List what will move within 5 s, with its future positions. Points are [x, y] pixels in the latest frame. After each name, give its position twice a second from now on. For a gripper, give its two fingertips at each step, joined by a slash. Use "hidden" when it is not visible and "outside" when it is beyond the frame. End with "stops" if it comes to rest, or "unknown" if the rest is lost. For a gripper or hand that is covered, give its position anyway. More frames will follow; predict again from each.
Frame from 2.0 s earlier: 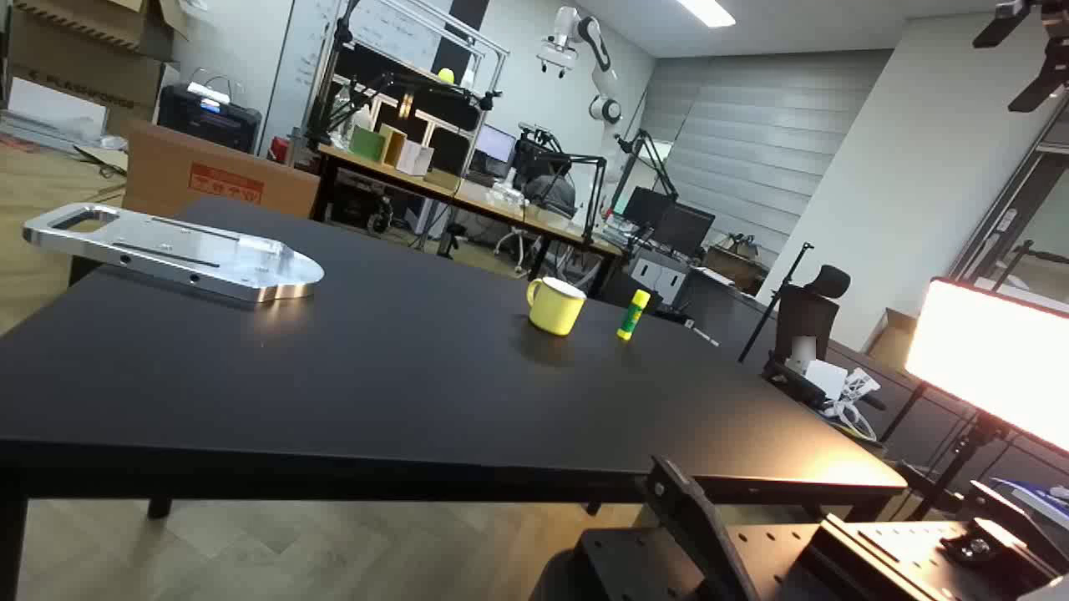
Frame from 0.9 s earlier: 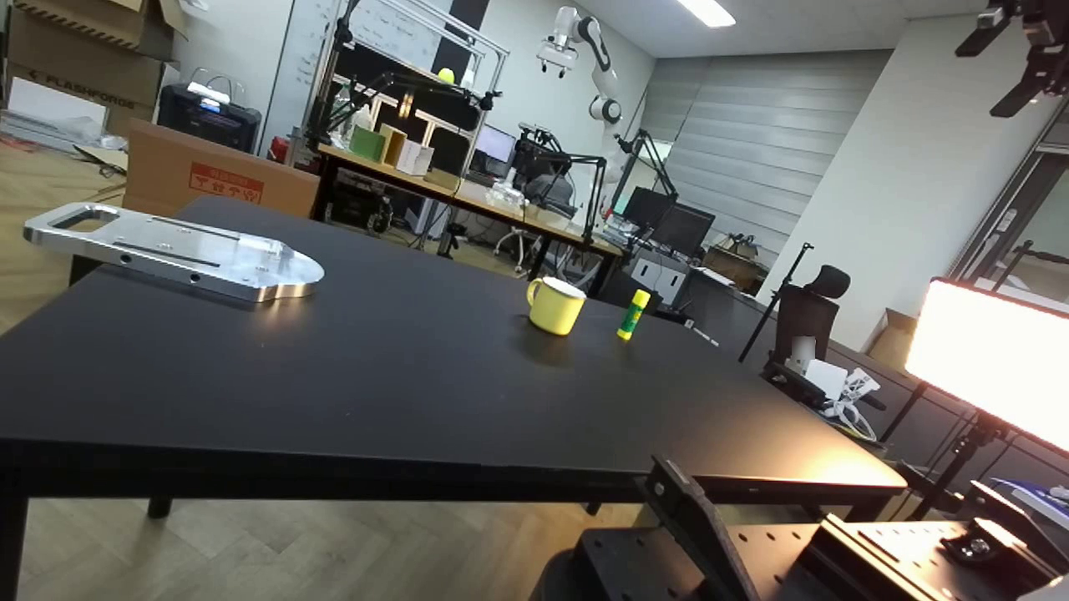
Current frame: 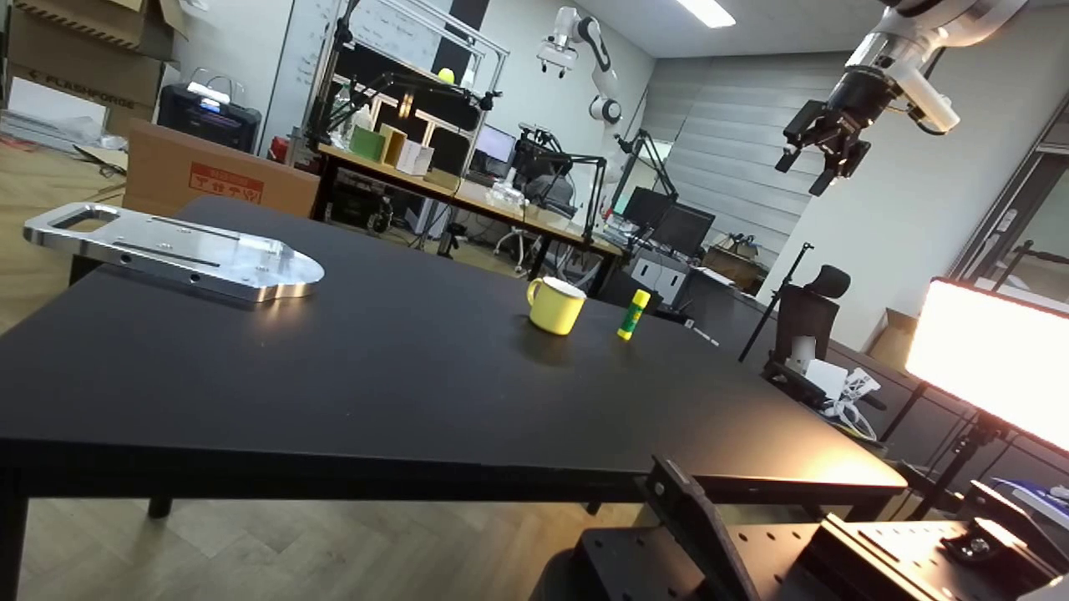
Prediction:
gripper: [812, 193]/[782, 172] [796, 201]/[765, 183] [793, 202]/[763, 185] [777, 209]/[747, 199] [731, 203]/[704, 194] [706, 232]/[680, 225] [687, 263]/[662, 256] [674, 277]/[648, 270] [673, 276]/[647, 269] [662, 285]/[636, 279] [654, 299]/[629, 294]

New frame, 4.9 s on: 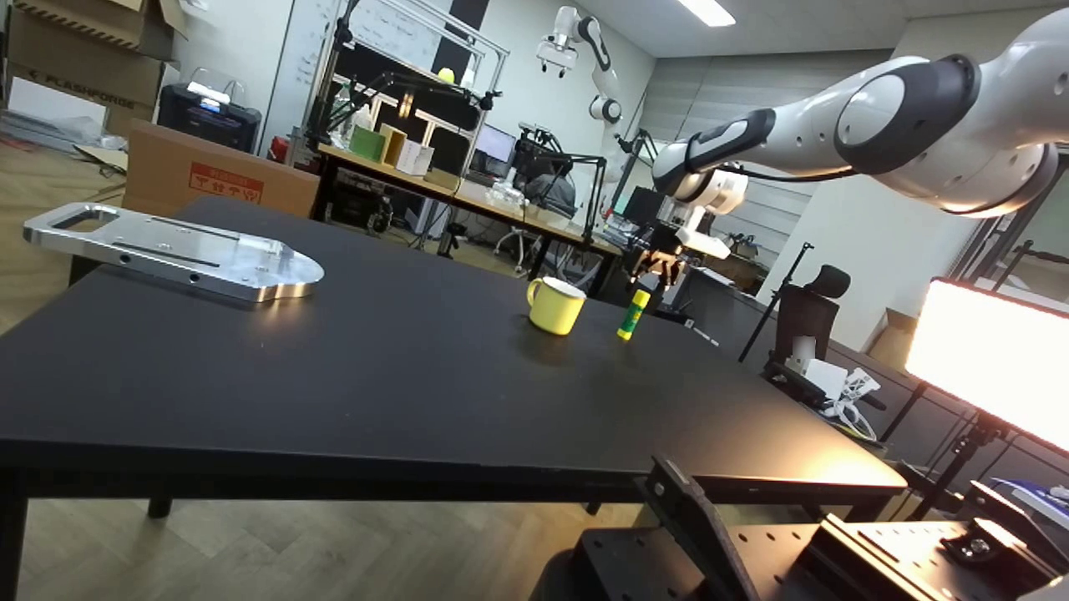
green and yellow glue stick: [633, 316] [633, 314] [633, 297] [629, 258] [619, 248] [608, 238] [603, 242] [603, 259] [603, 275] stops
gripper: [655, 298]/[630, 293] [645, 308]/[630, 306] [643, 295]/[633, 293] [636, 249]/[627, 247] [618, 219]/[610, 216] [615, 220]/[609, 217] [603, 240]/[599, 238] [602, 273]/[599, 274] [611, 270]/[608, 271] stops

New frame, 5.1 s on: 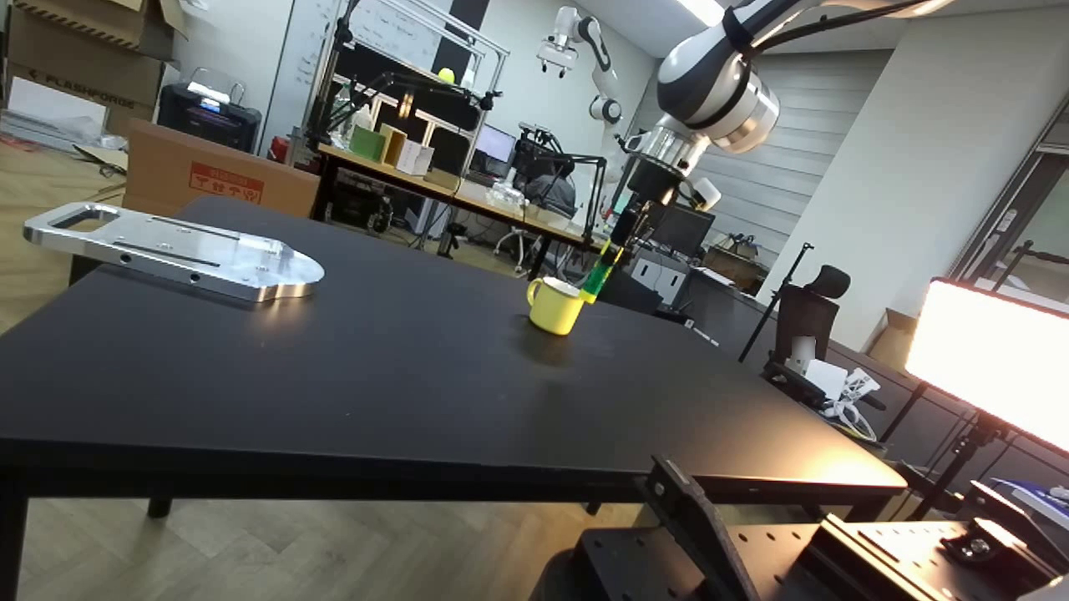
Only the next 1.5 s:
green and yellow glue stick: [601, 272] [592, 279] [582, 286] [573, 292]
gripper: [609, 262]/[606, 264] [591, 254]/[588, 255] [587, 273]/[584, 275] [577, 289]/[574, 291]

